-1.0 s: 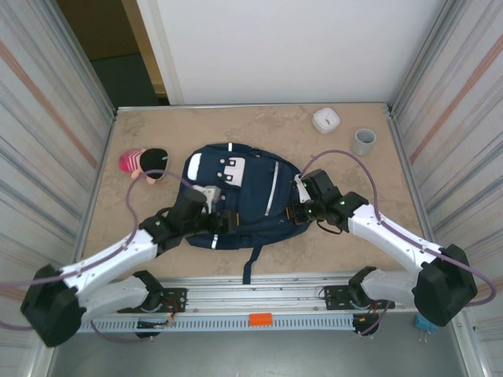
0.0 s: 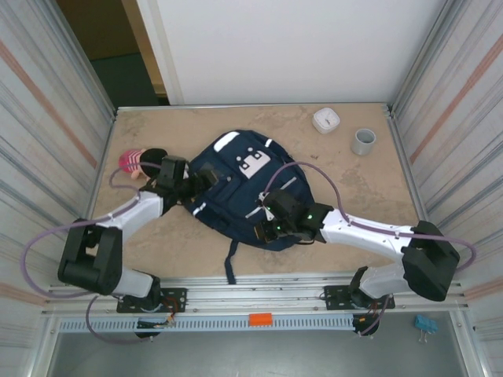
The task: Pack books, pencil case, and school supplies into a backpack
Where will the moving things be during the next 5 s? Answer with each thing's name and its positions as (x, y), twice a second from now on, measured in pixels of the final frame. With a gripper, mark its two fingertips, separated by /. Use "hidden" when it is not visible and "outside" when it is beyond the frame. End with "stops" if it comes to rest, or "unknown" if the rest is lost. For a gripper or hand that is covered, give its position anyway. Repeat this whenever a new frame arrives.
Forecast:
navy blue backpack: (248, 191) (251, 188) (251, 188) (247, 192) (243, 195) (239, 198) (239, 198) (241, 198) (244, 196) (246, 196) (248, 194)
robot's left gripper: (199, 190)/(214, 179) (220, 204)/(231, 193) (242, 211)/(247, 204) (228, 203)/(229, 202) (205, 207)/(207, 206) (226, 195)/(236, 203) (265, 205)/(268, 211) (268, 209)/(268, 210) (266, 210)/(267, 216) (229, 188)/(247, 201) (213, 217)/(231, 217)
robot's right gripper: (259, 231)/(260, 230) (252, 226)/(253, 225) (252, 225)/(254, 224) (277, 210)/(278, 210) (282, 207)/(283, 207) (279, 211)/(280, 211) (279, 212)/(280, 211) (289, 203)/(291, 203) (289, 199)/(290, 199) (293, 173)/(303, 172) (282, 204)/(286, 205)

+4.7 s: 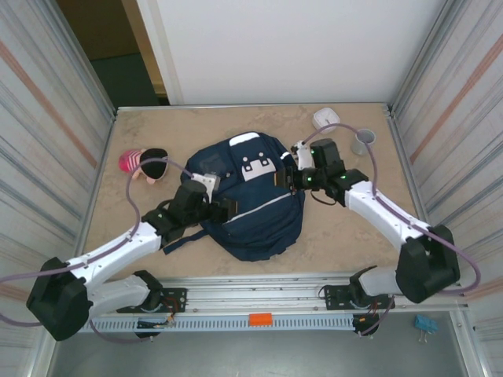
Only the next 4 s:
navy blue backpack: (246, 196) (249, 192) (253, 189) (256, 185) stops
robot's left gripper: (214, 199)/(234, 203) (216, 209)/(234, 209) (203, 195)/(225, 193) (149, 191)/(181, 191) (145, 196)/(174, 197) (146, 174)/(173, 174) (149, 176)/(176, 176) (149, 177)/(176, 177) unknown
robot's right gripper: (276, 178)/(283, 178) (283, 201)/(288, 202) (279, 202)/(291, 203) (324, 163)/(351, 167) (331, 172)/(357, 176) (336, 173)/(363, 176) stops

